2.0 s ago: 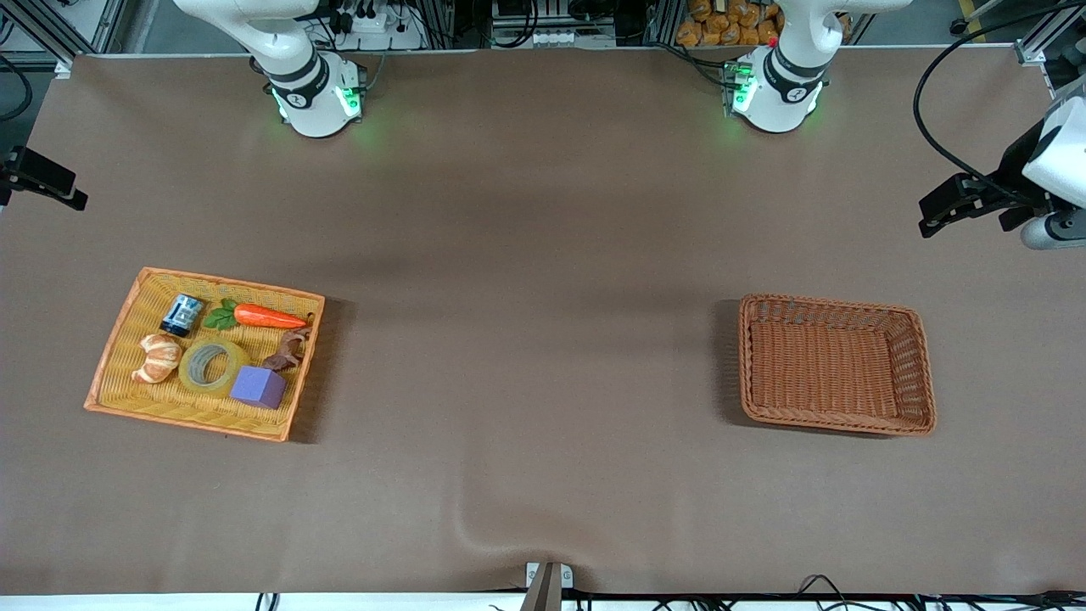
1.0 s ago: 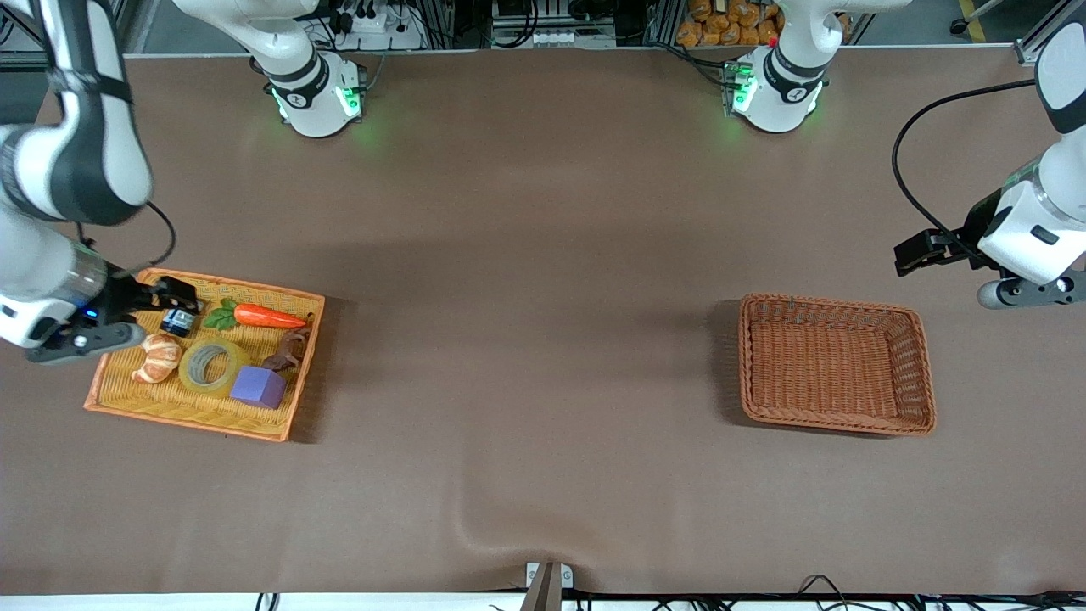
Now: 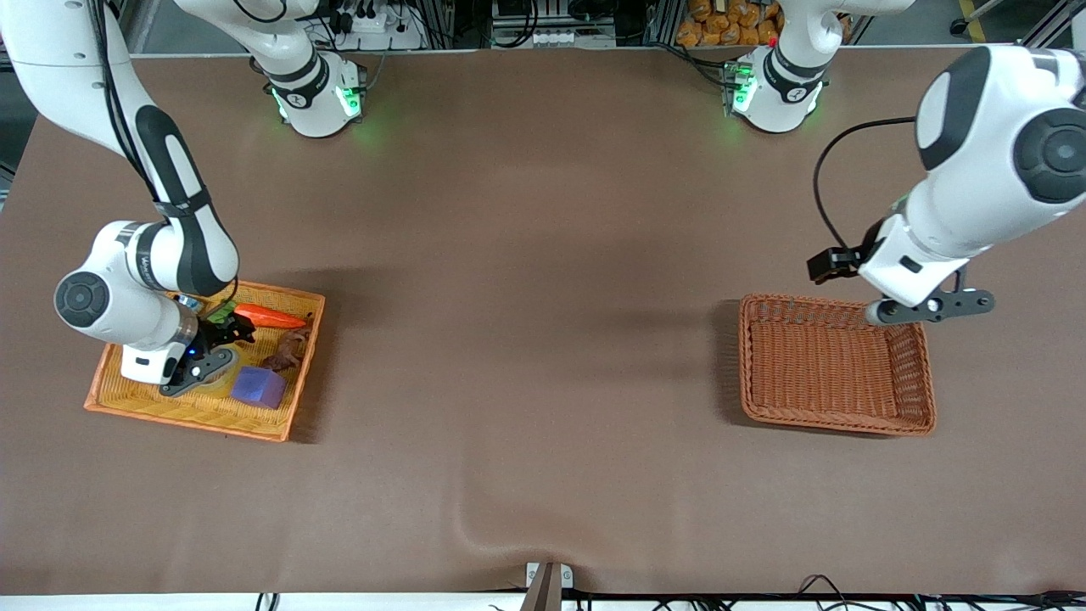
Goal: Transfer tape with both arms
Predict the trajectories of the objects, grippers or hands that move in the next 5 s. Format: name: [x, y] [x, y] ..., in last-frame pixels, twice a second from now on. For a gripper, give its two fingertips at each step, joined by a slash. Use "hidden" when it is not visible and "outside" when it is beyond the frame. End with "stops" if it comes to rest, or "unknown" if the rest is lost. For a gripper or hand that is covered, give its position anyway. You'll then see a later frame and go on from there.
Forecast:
yellow tape roll: [214, 367] [243, 361] [271, 356] [300, 350] [457, 327] [556, 312] [580, 307] stops
robot's left gripper: [821, 278]/[883, 271] [805, 277]/[866, 269] [807, 274]/[868, 266] [811, 288]/[871, 280] [813, 295]/[872, 286] [778, 302]/[833, 294] [759, 302]/[811, 290] [715, 297]/[767, 284] [679, 300]/[730, 287] [649, 305]/[696, 287] [613, 307]/[656, 288]
robot's right gripper: [205, 362]/[245, 339] [224, 361]/[248, 347] [216, 349]/[226, 342] [286, 335]/[297, 329] [475, 322]/[487, 319] [593, 302]/[603, 302] [601, 303]/[617, 304] [540, 308]/[587, 314] [425, 305]/[479, 312] [250, 274]/[309, 278] [82, 237]/[148, 235]

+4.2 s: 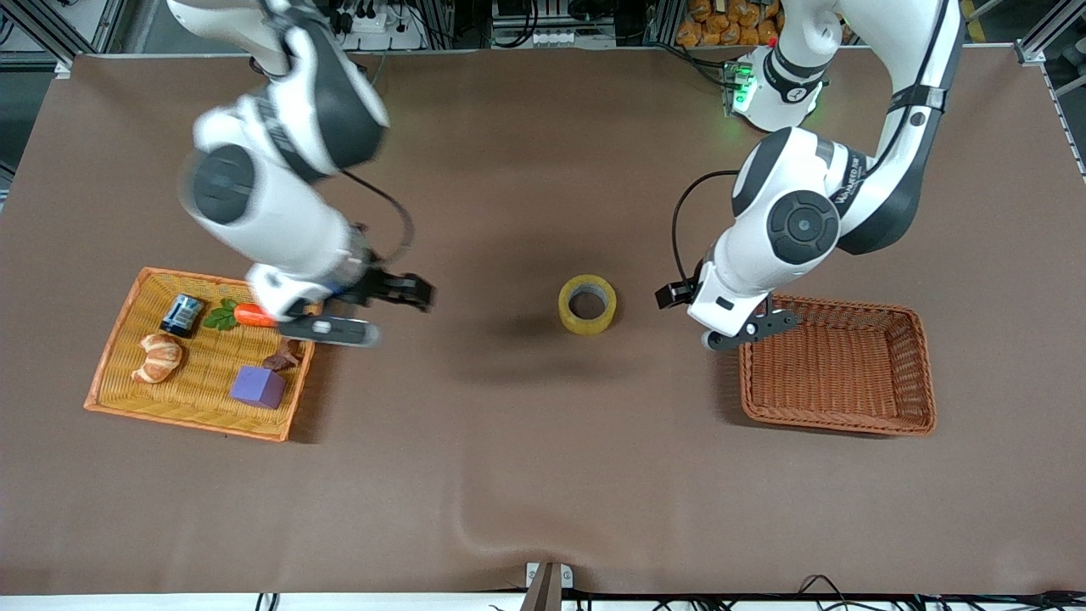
yellow tape roll: [587, 305] [587, 305] [587, 305] [585, 306] [583, 307] [581, 318] [661, 324] [764, 333] [815, 345] [819, 363] [816, 365]
robot's left gripper: [670, 301]/[720, 287] [632, 311]/[678, 293] [610, 303]/[652, 281] [596, 299]/[635, 279] [590, 302]/[611, 291] [596, 307]/[605, 302] [681, 312]/[691, 305] [782, 323]/[792, 317] [840, 336]/[850, 332] [834, 364]/[855, 355] [868, 359]/[913, 343]
robot's right gripper: [368, 301]/[423, 306] [194, 272]/[255, 272] [46, 213]/[115, 209] [36, 177]/[107, 173] [33, 181]/[106, 177] [20, 196]/[96, 193] outside/[73, 194] [5, 190]/[80, 195] stops

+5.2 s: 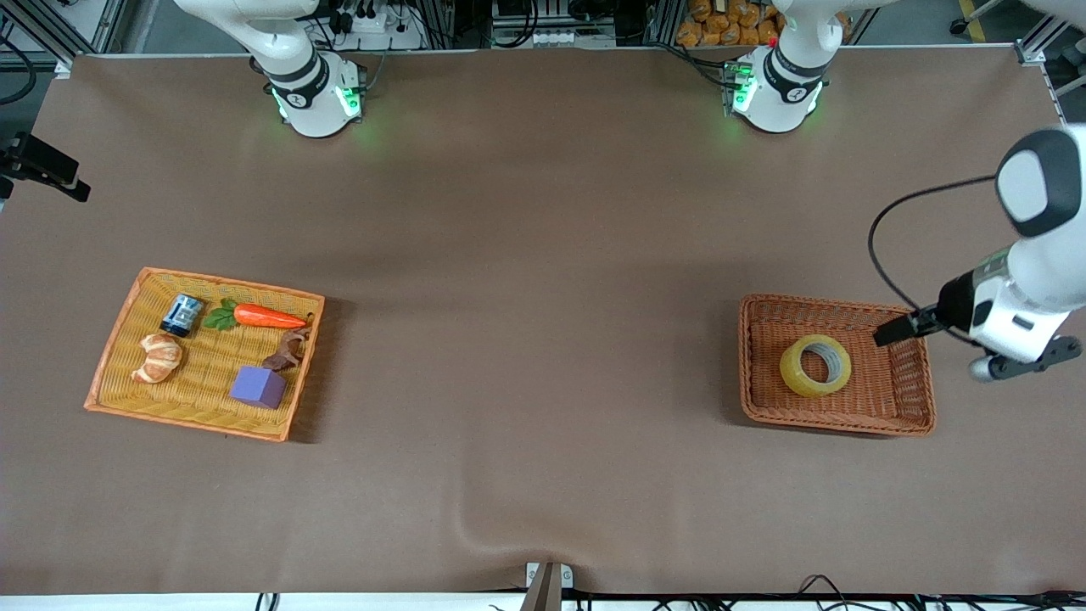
robot's left gripper: [880, 340]/[929, 326] [927, 290]/[987, 275] [954, 266]/[1018, 250] [968, 241]/[1036, 224] [959, 231]/[1028, 216] [935, 225]/[1005, 212] [930, 233]/[998, 220] [930, 216]/[998, 204] [935, 215]/[1004, 203] [925, 206]/[995, 198] [924, 201]/[996, 199]

